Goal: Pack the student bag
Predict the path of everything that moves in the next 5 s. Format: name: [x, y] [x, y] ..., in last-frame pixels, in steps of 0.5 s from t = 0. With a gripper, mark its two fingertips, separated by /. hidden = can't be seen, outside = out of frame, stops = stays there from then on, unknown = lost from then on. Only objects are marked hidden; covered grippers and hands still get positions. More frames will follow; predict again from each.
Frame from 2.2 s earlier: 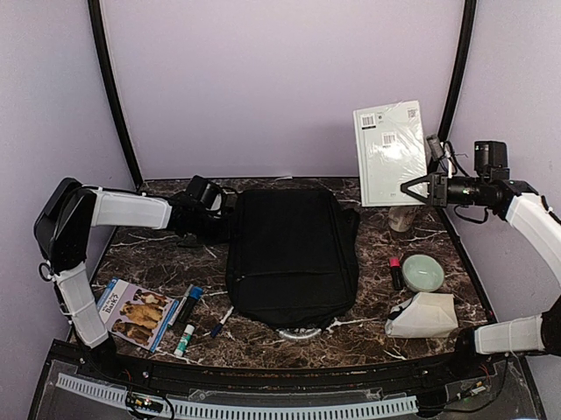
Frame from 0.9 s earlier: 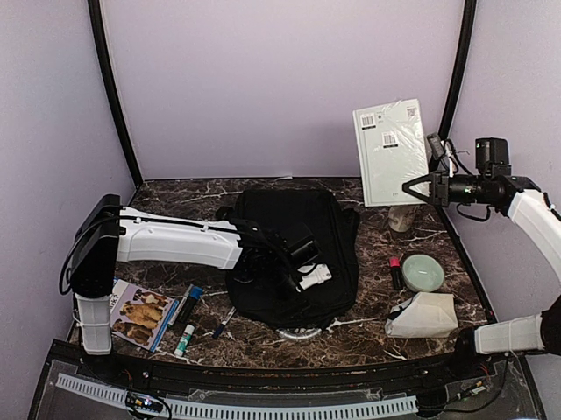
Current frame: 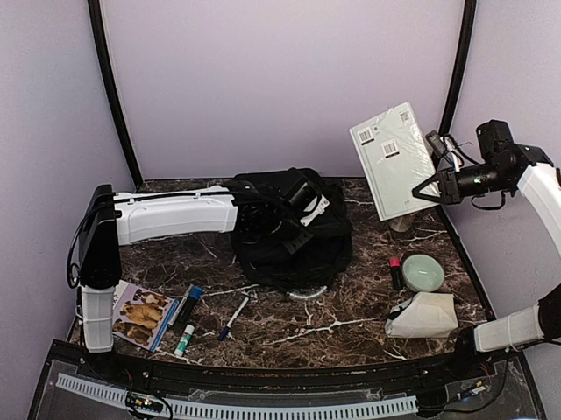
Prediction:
black backpack: [291, 231] [285, 213] [281, 205] [279, 210] [273, 219] [267, 227] [269, 233] [274, 240] [277, 243] [280, 243] [284, 244]
pale green shrink-wrapped notebook: [395, 162] [378, 203] [349, 239] [318, 240] [303, 238] [288, 237] [283, 247] [284, 251] stops
left gripper: [303, 249]/[307, 245] [296, 210]/[300, 207] [297, 194]/[301, 191] [302, 200]/[305, 198] [302, 210]/[306, 208] [303, 219]/[307, 217] [306, 223]/[309, 220] [306, 227]/[309, 224] [306, 234]/[309, 230] [304, 232]/[306, 229] [301, 231]/[304, 227]
right gripper: [412, 192]/[415, 192] [394, 224]/[396, 225] [370, 257]/[372, 257] [336, 252]/[339, 253] [316, 246]/[319, 248] [298, 243]/[300, 245] [292, 252]/[294, 255] [295, 254]/[298, 258] [299, 260]/[302, 265] [315, 274]/[319, 279] [328, 287]/[332, 291]

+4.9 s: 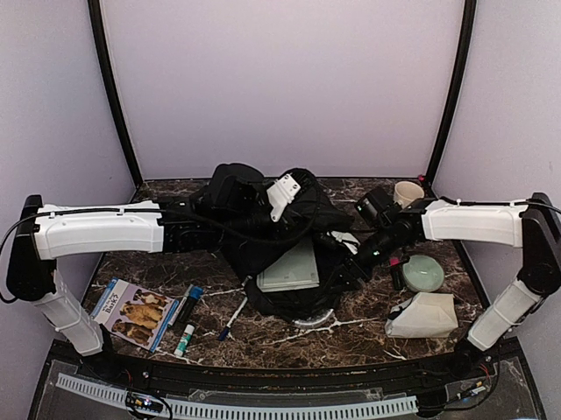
pale green shrink-wrapped notebook: [285, 255] [282, 250] [280, 247] [280, 246] [277, 237] [276, 229] hidden hidden hidden hidden hidden
left gripper: [302, 231]/[304, 228] [300, 230]/[302, 227] [299, 230]/[301, 227] [298, 230]/[301, 227] [300, 225]/[303, 221] [302, 220]/[305, 217] [303, 227]/[305, 223] [300, 244]/[305, 240] [288, 266]/[298, 260] [240, 268]/[254, 258] [151, 269]/[171, 264]
right gripper: [330, 287]/[334, 291] [314, 283]/[317, 287] [294, 280]/[297, 285] [272, 279]/[274, 284] [268, 270]/[270, 274] [266, 257]/[268, 262] [271, 265]/[273, 269] [294, 287]/[296, 292] [327, 302]/[331, 307] [341, 272]/[347, 275] [304, 256]/[311, 259]

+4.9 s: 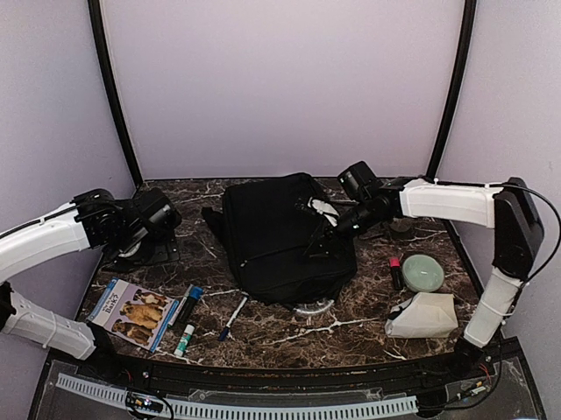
"Why Do Dogs Bark?" book: [134, 313] [134, 313] [134, 313] [135, 312] [141, 296] [145, 289] [147, 285] [147, 285] [149, 284] [162, 270] [181, 264]
left gripper: [158, 266]/[178, 261] [99, 297]/[122, 287] [104, 313]/[126, 298] [114, 314]/[132, 302] [119, 294]/[142, 277] [135, 276]/[156, 264] [138, 271]/[159, 261] [127, 279]/[148, 267] [118, 286]/[139, 271] [136, 261]/[154, 248] [158, 251]/[175, 241]
right gripper: [304, 255]/[311, 257] [302, 266]/[309, 269] [304, 267]/[311, 270] [307, 270]/[314, 273] [304, 268]/[311, 270] [301, 272]/[308, 275] [300, 273]/[307, 275] [301, 268]/[308, 270] [301, 263]/[308, 265] [283, 248]/[290, 251] [214, 255]/[220, 258]

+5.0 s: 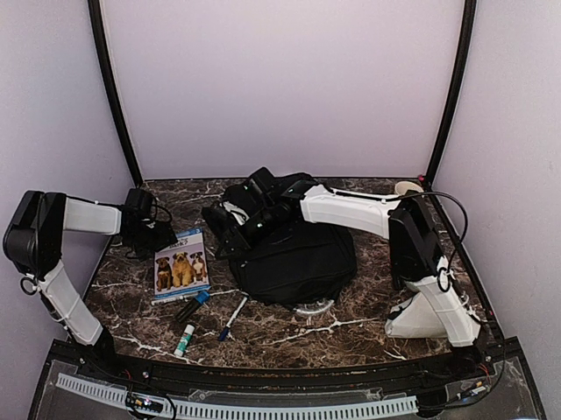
"Why Do Dogs Bark?" book: [181, 264] [181, 264] [181, 264] [193, 262] [200, 259] [203, 255] [201, 252] [184, 210] [199, 181] [238, 171] [274, 172]
left gripper: [158, 251]/[175, 241] [159, 255]/[174, 248] [156, 263]/[166, 253] [166, 261]/[176, 250] [178, 261]/[186, 251] [191, 261]/[195, 254] [191, 260]/[193, 255] [175, 221]/[177, 218] [189, 194]/[192, 192] [228, 185]/[230, 184] [262, 188]/[265, 187]
right gripper: [215, 255]/[221, 258] [203, 258]/[209, 264] [201, 256]/[206, 264] [199, 256]/[205, 265] [200, 256]/[206, 265] [202, 254]/[207, 263] [202, 254]/[208, 262] [204, 237]/[212, 241] [276, 195]/[284, 199] [344, 180]/[351, 183] [339, 182]/[345, 180]

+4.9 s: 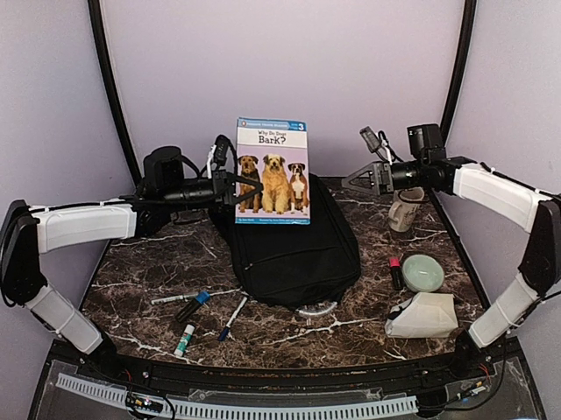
"Why Do Dogs Bark?" book: [273, 171] [288, 179] [290, 180] [291, 180] [293, 181] [343, 190] [373, 196] [380, 199] [383, 200] [388, 211] [388, 215]
left gripper: [260, 187]/[263, 186] [276, 195]/[279, 194] [278, 197]/[280, 196] [278, 198]/[281, 197] [277, 198]/[283, 199] [279, 231]/[289, 227] [287, 260]/[300, 251] [302, 282]/[316, 273] [306, 294]/[321, 286] [307, 296]/[324, 287] [311, 293]/[321, 288]
right gripper: [342, 183]/[348, 180] [314, 178]/[319, 176] [319, 181]/[324, 179] [313, 178]/[318, 177] [310, 176]/[313, 177] [357, 186]/[360, 187] [384, 194]/[387, 195] [390, 198]/[393, 199] [393, 198]/[396, 199] [399, 210]/[401, 211] [399, 214]/[401, 215]

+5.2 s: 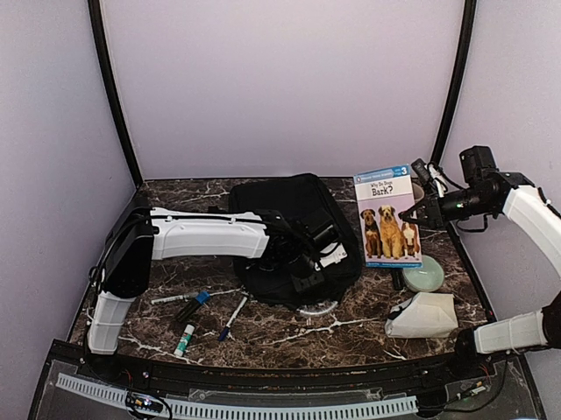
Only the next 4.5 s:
black backpack: [295, 241] [294, 236] [285, 229] [284, 228] [282, 227] [281, 226] [282, 227] [285, 228] [290, 232] [295, 235]
"Why Do Dogs Bark?" book: [387, 216] [384, 202] [372, 231] [346, 267] [326, 294] [309, 293] [294, 276] [287, 262] [293, 265] [300, 269]
left gripper: [313, 291]/[319, 289] [312, 253]/[317, 250] [302, 225]/[306, 222] [301, 223]/[305, 219] [298, 219]/[302, 216] [295, 219]/[299, 216] [296, 222]/[299, 219] [297, 224]/[301, 221] [302, 224]/[305, 221] [306, 225]/[310, 221]
right gripper: [398, 215]/[401, 216] [396, 200]/[399, 201] [387, 229]/[390, 230] [359, 261]/[362, 262] [338, 284]/[341, 285] [320, 282]/[323, 283] [304, 263]/[307, 265] [301, 250]/[304, 253] [320, 262]/[325, 266] [340, 275]/[346, 279]

